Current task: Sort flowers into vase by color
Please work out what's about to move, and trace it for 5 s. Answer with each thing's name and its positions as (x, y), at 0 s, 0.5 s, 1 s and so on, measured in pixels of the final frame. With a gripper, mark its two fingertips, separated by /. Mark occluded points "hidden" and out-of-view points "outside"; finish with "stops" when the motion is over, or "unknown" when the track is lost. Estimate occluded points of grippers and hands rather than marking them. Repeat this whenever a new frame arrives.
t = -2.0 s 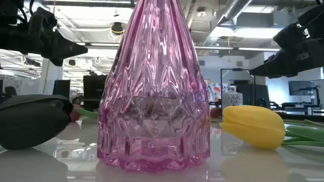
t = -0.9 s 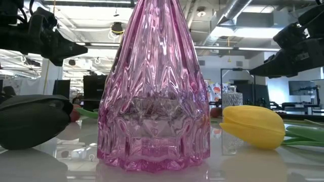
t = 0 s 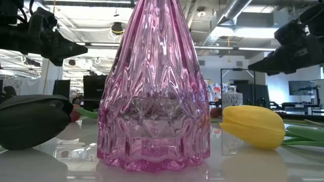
green-stemmed flower: (312, 123) (312, 123) (312, 123) (312, 123) (312, 123) (313, 122) (314, 122) (288, 93) (255, 57) hidden hidden
robot's left gripper: (86, 50)/(86, 49) (87, 50)/(87, 50) (85, 54)/(85, 54) (86, 38)/(86, 38) (90, 36)/(90, 34) (105, 43)/(103, 37) (107, 57)/(105, 52) (107, 68)/(105, 64) (108, 67)/(106, 63) (102, 43)/(92, 34) (100, 39)/(89, 30)
robot's right gripper: (248, 68)/(248, 68) (245, 44)/(244, 45) (244, 34)/(243, 35) (263, 66)/(261, 67) outside/(315, 103) outside outside outside (261, 54)/(261, 55) outside outside

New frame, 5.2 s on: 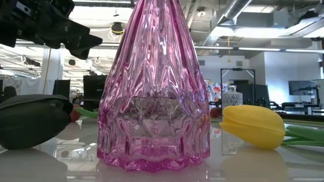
black tulip: (32, 121) (32, 121) (32, 121) (32, 121) (32, 121) (32, 121) (33, 121) (33, 121) (32, 121) (42, 119) (41, 30)
robot's left gripper: (100, 39)/(89, 31) (100, 39)/(90, 31) (101, 41)/(91, 33) (99, 44)/(88, 35) (27, 8)/outside outside outside outside outside outside (49, 23)/(49, 23)

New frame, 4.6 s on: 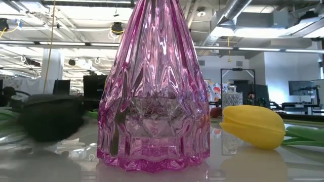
black tulip: (45, 119) (40, 8) hidden hidden hidden hidden hidden hidden hidden hidden hidden
robot's left gripper: outside (64, 11)/(64, 11) outside outside outside outside outside outside outside outside outside

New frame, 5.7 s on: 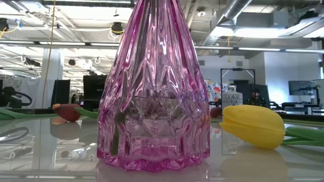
black tulip: (153, 25) (151, 71) stops
dark red tulip: (96, 114) (96, 114) (96, 114) (96, 114) (96, 114) (96, 114) (96, 114) (101, 114) (124, 58) hidden hidden
robot's left gripper: outside outside outside (100, 53)/(97, 50) (100, 71)/(97, 71) (105, 54)/(102, 55) (113, 65)/(110, 63) (94, 49)/(87, 41) (84, 23)/(71, 7) (127, 36)/(124, 25) (142, 15)/(143, 5)
robot's right gripper: outside outside outside outside/(323, 8) (217, 94)/(214, 95) (169, 92)/(167, 95) (145, 122)/(146, 123) (161, 134)/(161, 134) (150, 70)/(150, 70) outside outside

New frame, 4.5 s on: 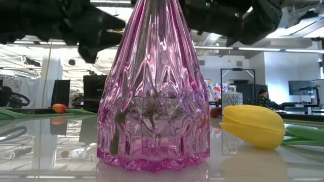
robot's left gripper: (127, 36)/(124, 25) (142, 15)/(143, 5) (141, 8)/outside (142, 3)/(142, 3) (135, 6)/(135, 6) outside outside outside outside outside outside
robot's right gripper: outside outside outside outside outside/(133, 6) (148, 10)/(143, 29) (203, 34)/(198, 48) (234, 18)/(221, 38) (253, 0)/(234, 26) outside/(234, 23) outside/(234, 21)

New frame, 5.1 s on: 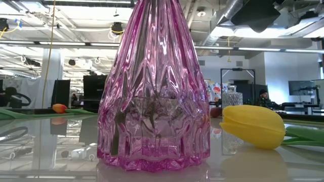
dark red tulip: hidden hidden hidden (158, 53) (162, 63) (163, 66) stops
robot's left gripper: outside outside outside outside outside outside (69, 2)/outside (85, 4)/outside (84, 30)/(66, 11) (92, 33)/(79, 18) (106, 35)/(96, 24)
robot's right gripper: outside/(234, 21) outside/(234, 21) outside/(234, 22) outside/(234, 23) outside/(234, 23) (250, 1)/(233, 27) (216, 40)/(212, 53) (185, 45)/(187, 53) (180, 94)/(185, 97) (179, 107)/(183, 107) (186, 110)/(189, 109)

